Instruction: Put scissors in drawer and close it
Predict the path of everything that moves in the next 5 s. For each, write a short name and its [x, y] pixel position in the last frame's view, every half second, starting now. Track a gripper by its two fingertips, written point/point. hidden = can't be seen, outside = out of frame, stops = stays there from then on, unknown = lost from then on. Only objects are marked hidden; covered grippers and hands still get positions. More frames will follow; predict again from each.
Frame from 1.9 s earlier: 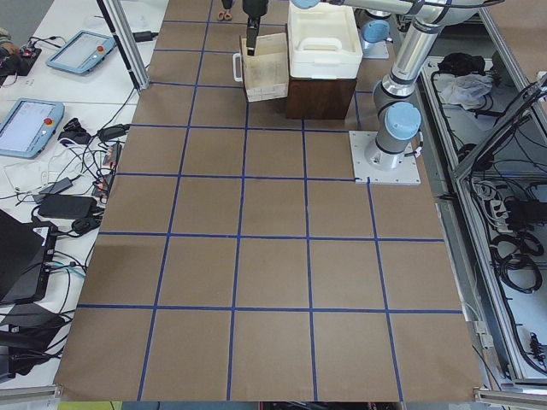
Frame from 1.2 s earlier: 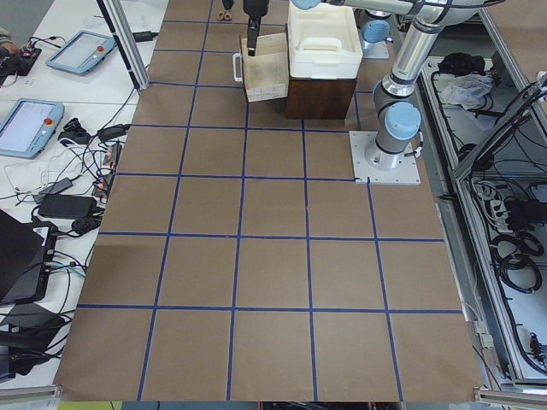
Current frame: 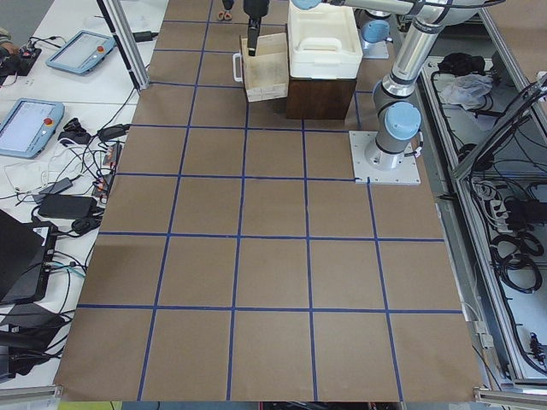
robot's right gripper: outside outside outside outside outside outside [238, 3]/[223, 1] [235, 5]/[220, 3] [235, 7]/[219, 5] [234, 10]/[219, 8] [230, 10]/[223, 9]

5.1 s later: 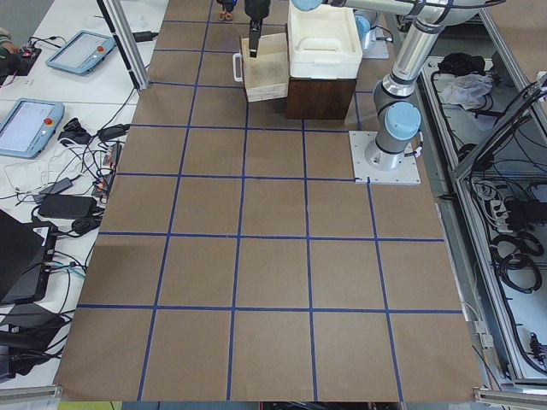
orange-handled scissors: [227, 13] [224, 8] [227, 12] [234, 21] [241, 30] [248, 45] [254, 56] [257, 61] [260, 66] [262, 71] [262, 71]
robot's right gripper: [229, 9]/[223, 9] [226, 5]/[221, 4] [226, 3]/[220, 3] [234, 6]/[227, 5] [246, 29]/[239, 29] [255, 47]/[248, 46] [259, 58]/[252, 58] [265, 62]/[259, 62] [271, 61]/[254, 61] [264, 42]/[243, 37] [241, 8]/outside

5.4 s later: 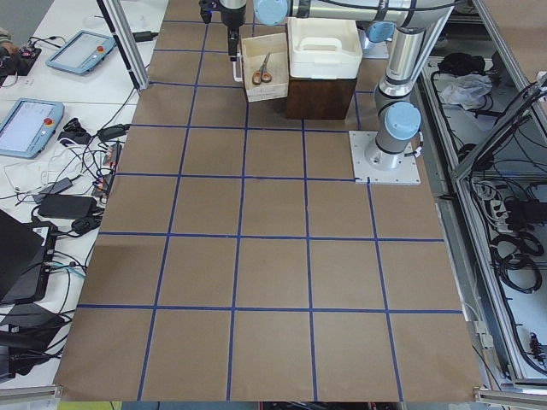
robot's left gripper: [234, 61]/[235, 42] [221, 69]/[222, 52] [215, 78]/[214, 62] [218, 85]/[217, 69] [223, 87]/[222, 72] [229, 86]/[228, 72] [233, 85]/[232, 70] [236, 81]/[234, 66] [237, 78]/[236, 63] stops

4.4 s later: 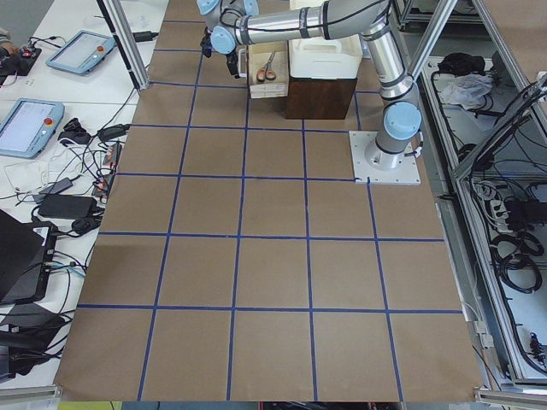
orange-handled scissors: [267, 68] [267, 68] [268, 68] [268, 68] [269, 68] [269, 68] [273, 68] [278, 68] [283, 68] [288, 68] [291, 68]
wooden drawer with white handle: [269, 64] [269, 64] [270, 64] [271, 63] [271, 63] [272, 63] [276, 63] [281, 63] [286, 62] [291, 62] [295, 62]
robot's left gripper: [238, 78]/[237, 63] [240, 77]/[239, 62] [237, 74]/[236, 59] [230, 77]/[230, 61] [234, 76]/[234, 61] [241, 76]/[241, 61] [245, 75]/[245, 60] [249, 74]/[249, 60] [253, 75]/[254, 60] [257, 74]/[258, 59] [262, 73]/[262, 58]

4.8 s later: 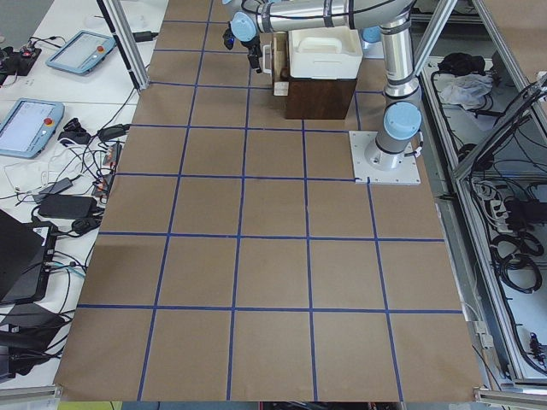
wooden drawer with white handle: [294, 62] [298, 62] [301, 62] [305, 61] stops
robot's left gripper: [260, 73]/[261, 58] [265, 73]/[266, 58] [270, 75]/[271, 61] [272, 75]/[273, 61] [274, 74]/[274, 60] [275, 73]/[275, 59] [264, 66]/[264, 51] [250, 57]/[248, 40] [264, 46]/[262, 29] [273, 52]/[272, 36] [264, 56]/[266, 39]

